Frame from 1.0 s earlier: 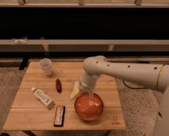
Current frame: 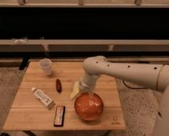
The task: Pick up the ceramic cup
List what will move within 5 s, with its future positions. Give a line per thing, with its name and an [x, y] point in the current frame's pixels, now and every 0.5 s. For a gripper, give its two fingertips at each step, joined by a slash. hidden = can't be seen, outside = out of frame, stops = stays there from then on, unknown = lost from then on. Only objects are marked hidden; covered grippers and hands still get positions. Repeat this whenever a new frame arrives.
robot's right gripper: [72, 100]/[89, 98] [72, 100]/[89, 97] [72, 100]/[89, 97] [71, 99]/[89, 96] [61, 89]/[78, 85] [51, 78]/[68, 73] [48, 66]/[64, 62] [45, 64]/[60, 59] [47, 67]/[61, 63] [50, 69]/[57, 67] [52, 69]/[53, 68]

